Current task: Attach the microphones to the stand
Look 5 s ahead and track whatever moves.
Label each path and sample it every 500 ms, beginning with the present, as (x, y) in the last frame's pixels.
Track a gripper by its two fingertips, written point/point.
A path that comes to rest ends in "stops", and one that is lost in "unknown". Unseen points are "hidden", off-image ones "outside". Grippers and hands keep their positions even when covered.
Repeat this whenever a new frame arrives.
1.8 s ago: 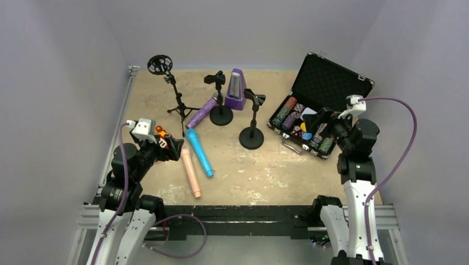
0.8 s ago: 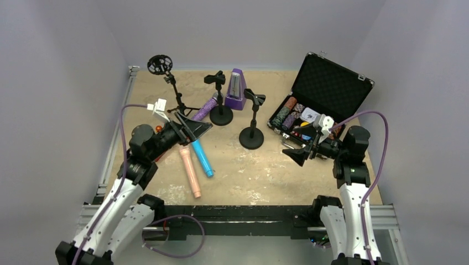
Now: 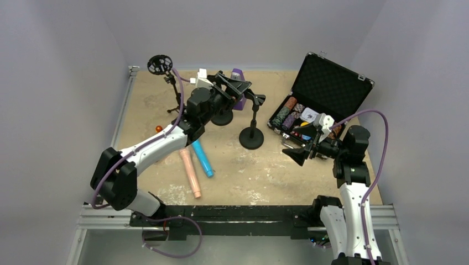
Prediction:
blue microphone: (199, 152) (199, 152) (199, 152) (199, 152) (199, 152) (199, 152) (199, 152) (200, 152) (203, 150) (208, 145) (222, 135)
black round-base microphone stand: (252, 124) (252, 124) (261, 134) (266, 145) (269, 152) stops
robot's left gripper: (242, 95)/(250, 83) (254, 92)/(257, 86) (265, 101)/(268, 95) (276, 118)/(280, 112) (262, 123)/(272, 113) (206, 150)/(223, 149) (188, 160)/(206, 158) (198, 156)/(214, 152) (203, 156)/(213, 154) (206, 153)/(213, 151) (217, 151)/(222, 153)
robot's right gripper: (283, 149)/(293, 129) (283, 148)/(293, 129) (283, 148)/(292, 129) (283, 150)/(292, 129) (283, 153)/(291, 131) (284, 153)/(294, 131) (284, 152)/(294, 131) (284, 152)/(294, 131) (284, 152)/(294, 131) (286, 149)/(298, 127) (291, 158)/(303, 136)

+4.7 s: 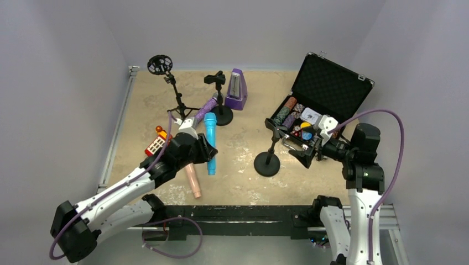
blue microphone: (210, 142) (232, 128) (252, 116) (263, 113) (266, 115) (265, 116) (252, 120) (229, 137) (223, 142) (231, 143) (240, 139)
black round-base microphone stand: (269, 152) (269, 152) (269, 152) (269, 152) (269, 152) (269, 152) (269, 152) (269, 152) (269, 153) (272, 161) (270, 162)
robot's left gripper: (210, 151)/(216, 151) (226, 142)/(231, 146) (246, 126)/(249, 134) (258, 121)/(260, 130) (262, 123)/(263, 131) (262, 126)/(264, 144) (250, 136)/(252, 143) (227, 149)/(230, 157) (221, 154)/(224, 161) (230, 154)/(232, 162) (237, 150)/(239, 158)
robot's right gripper: (290, 150)/(302, 128) (291, 158)/(302, 135) (282, 153)/(284, 126) (267, 112)/(268, 95) (264, 102)/(265, 94) (263, 108)/(261, 98) (263, 123)/(263, 101) (265, 123)/(274, 104) (266, 123)/(268, 119) (263, 140)/(263, 135) (277, 148)/(277, 124)

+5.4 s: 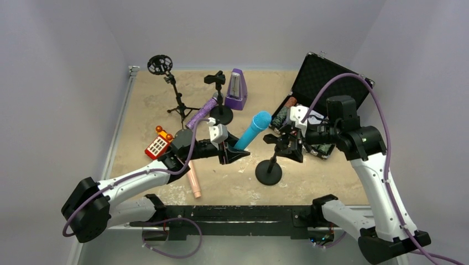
blue microphone: (251, 132) (258, 132) (263, 129) (270, 132) (261, 142) (260, 144) (260, 144) (255, 134) (259, 60) (265, 40) (269, 46)
black round-base microphone stand: (270, 162) (270, 162) (268, 163) (265, 167) (263, 172) (262, 173) (262, 173) (262, 166) (263, 99) (266, 81) (269, 84)
robot's left gripper: (248, 144)/(250, 152) (254, 145)/(256, 153) (261, 143)/(262, 151) (270, 149)/(271, 157) (266, 143)/(269, 161) (238, 149)/(244, 172) (208, 149)/(220, 166) (207, 156)/(220, 171) (204, 154)/(218, 169) (202, 151)/(217, 166) (201, 149)/(218, 162)
robot's right gripper: (278, 153)/(280, 130) (278, 155)/(279, 137) (277, 151)/(278, 144) (276, 153)/(277, 145) (277, 162)/(278, 137) (275, 176)/(275, 150) (266, 170)/(264, 152) (260, 156)/(260, 155) (262, 85)/(262, 84) (265, 64)/(266, 63) (265, 76)/(274, 66)

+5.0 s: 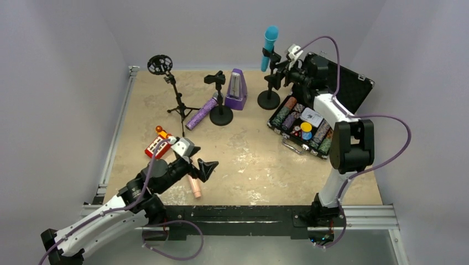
black round-base microphone stand: (220, 102) (220, 102) (220, 102) (220, 102) (222, 103) (233, 119) (253, 146) (258, 154) stops
robot's left gripper: (201, 148)/(218, 161) (203, 127)/(222, 136) (210, 105)/(225, 112) (218, 86)/(228, 92) (224, 86)/(227, 88) (233, 105)/(233, 105) (261, 134)/(261, 134) (255, 139)/(263, 149) (220, 150)/(234, 159) (179, 177)/(197, 172) (183, 177)/(194, 175)
robot's right gripper: (265, 77)/(275, 66) (270, 97)/(280, 83) (274, 140)/(279, 121) (274, 152)/(278, 130) (276, 153)/(280, 130) (277, 153)/(281, 129) (278, 151)/(283, 128) (279, 151)/(284, 127) stops

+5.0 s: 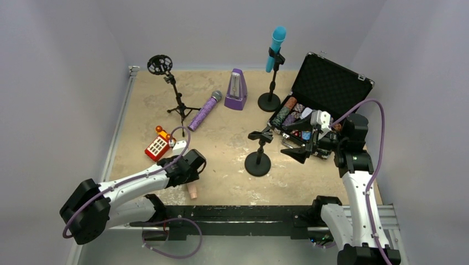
pink microphone: (188, 173) (196, 158) (221, 148) (234, 140) (237, 135) (243, 135) (250, 136) (248, 137) (248, 137) (248, 137) (270, 126)
black round-base microphone stand: (258, 154) (258, 154) (258, 154) (258, 154) (258, 154) (257, 155) (256, 157) (255, 157) (255, 157) (255, 157) (277, 153)
robot's left gripper: (184, 177)/(193, 175) (194, 165)/(201, 165) (217, 152)/(221, 159) (231, 144)/(234, 151) (233, 140)/(237, 148) (239, 139)/(242, 146) (250, 140)/(252, 147) (245, 134)/(250, 146) (218, 137)/(229, 156) (207, 150)/(219, 166) (206, 153)/(218, 168)
robot's right gripper: (281, 149)/(287, 127) (281, 150)/(287, 127) (285, 146)/(289, 121) (274, 141)/(272, 115) (266, 145)/(262, 124) (264, 139)/(263, 134) (264, 141)/(262, 133) (266, 151)/(262, 130) (268, 158)/(265, 137) (255, 155)/(252, 139) (263, 146)/(263, 142)

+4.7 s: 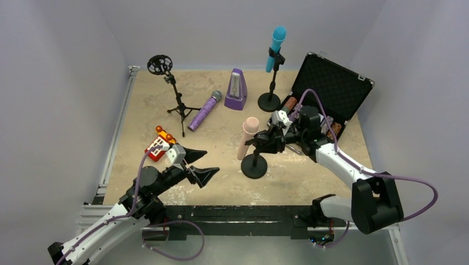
pink microphone: (248, 136) (291, 117) (341, 109) (363, 115) (367, 124) (370, 131) stops
black round-base microphone stand: (255, 157) (297, 148) (333, 144) (349, 150) (351, 157) (352, 161) stops
robot's left gripper: (207, 152)/(219, 167) (206, 153)/(218, 169) (205, 154)/(217, 169) (206, 155)/(218, 170) (206, 155)/(218, 170) (206, 154)/(218, 169) (205, 153)/(217, 168) (198, 148)/(212, 165) (195, 148)/(210, 163) (190, 131)/(211, 139) (188, 112)/(208, 116)
robot's right gripper: (253, 149)/(253, 146) (288, 133)/(290, 129) (344, 130)/(348, 128) (360, 137)/(365, 135) (353, 144)/(358, 142) (351, 159)/(364, 154) (354, 168)/(373, 162) (352, 186)/(372, 176) (321, 168)/(332, 156) (280, 160)/(285, 139) (271, 159)/(273, 140)

